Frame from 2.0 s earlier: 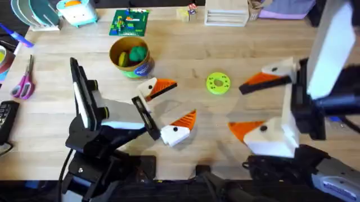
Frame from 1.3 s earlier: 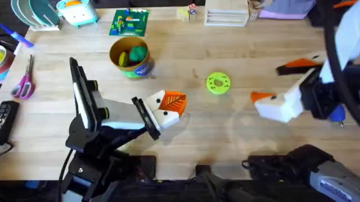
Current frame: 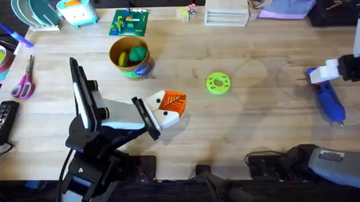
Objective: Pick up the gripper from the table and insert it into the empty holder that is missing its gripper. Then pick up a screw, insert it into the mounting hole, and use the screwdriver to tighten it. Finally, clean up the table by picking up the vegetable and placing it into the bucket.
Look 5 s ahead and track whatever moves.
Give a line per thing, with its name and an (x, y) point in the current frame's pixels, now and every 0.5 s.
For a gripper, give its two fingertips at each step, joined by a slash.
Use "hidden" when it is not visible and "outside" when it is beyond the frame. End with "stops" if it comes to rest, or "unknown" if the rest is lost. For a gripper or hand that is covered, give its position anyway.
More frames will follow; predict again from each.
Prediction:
blue electric screwdriver: (327, 97) (327, 97) (326, 97) (325, 97) (325, 98) (325, 98) (325, 98) (325, 98) (325, 98) (325, 98) (328, 89)
right gripper: (344, 81)/(316, 84) (338, 83)/(305, 85) (333, 84)/(300, 85) (333, 84)/(300, 85) (334, 85)/(298, 86) (332, 84)/(297, 85) (331, 79)/(300, 85) (330, 79)/(300, 88) (326, 80)/(302, 89) (321, 82)/(305, 88) (327, 73)/(312, 77)

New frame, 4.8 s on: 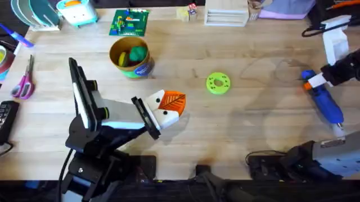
blue electric screwdriver: (324, 98) (334, 76) (349, 53) (279, 38) (220, 42) (161, 46) (138, 47) (139, 47) (140, 48) (143, 46) (145, 44)
right gripper: (319, 82)/(305, 87) (339, 61)/(321, 63) (359, 27)/(356, 20) (299, 8)/(285, 13) (228, 16)/(214, 23) (157, 24)/(143, 33) (129, 27)/(116, 38) (131, 28)/(119, 39) (133, 29)/(121, 40) (136, 26)/(124, 37) (139, 23)/(126, 34)

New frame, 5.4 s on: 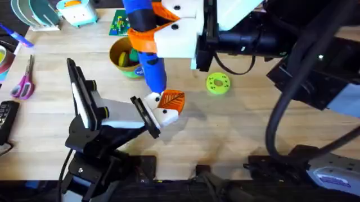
blue electric screwdriver: (147, 43) (146, 42) (146, 42) (145, 43) (143, 45) (143, 45) (154, 14) (204, 21) hidden hidden (238, 44)
left gripper: (184, 92)/(184, 94) (184, 92)/(184, 94) (183, 92)/(184, 94) (183, 92)/(184, 94) (183, 92)/(184, 94) (183, 92)/(184, 94) (183, 92)/(184, 93) (183, 91)/(183, 93) (183, 91)/(183, 93) (183, 91)/(183, 93) (176, 83)/(192, 102)
right gripper: (141, 21)/(128, 31) (140, 18)/(128, 29) (139, 17)/(127, 28) (138, 19)/(126, 29) (137, 21)/(125, 31) (137, 21)/(125, 32) (154, 4)/(142, 6) (201, 12)/(192, 19) (223, 34)/(221, 45) (229, 28)/(227, 58) (241, 14)/(223, 47)

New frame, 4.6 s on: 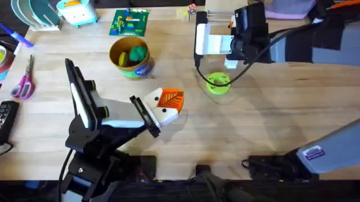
green toy vegetable bundle: hidden hidden hidden hidden (85, 112) (85, 112) (85, 112) (85, 112) (86, 112) (88, 105) (96, 75)
left gripper: (183, 91)/(183, 93) (174, 81)/(194, 105) (124, 76)/(157, 89) (66, 79)/(115, 80) (76, 81)/(123, 83) (70, 98)/(111, 99) (65, 109)/(104, 109) (61, 115)/(99, 122) (66, 113)/(99, 120) (81, 106)/(96, 110) (89, 75)/(103, 77)
right gripper: (229, 25)/(227, 60) (244, 11)/(222, 43) (246, 5)/(223, 25) (247, 0)/(224, 10) stops

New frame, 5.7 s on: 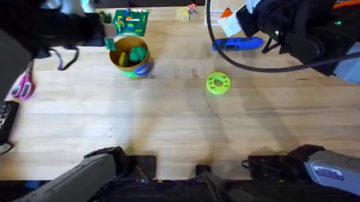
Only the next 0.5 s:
green toy vegetable bundle: (107, 31) (115, 39)
left gripper: (101, 32)/(113, 32) (110, 39)/(122, 40)

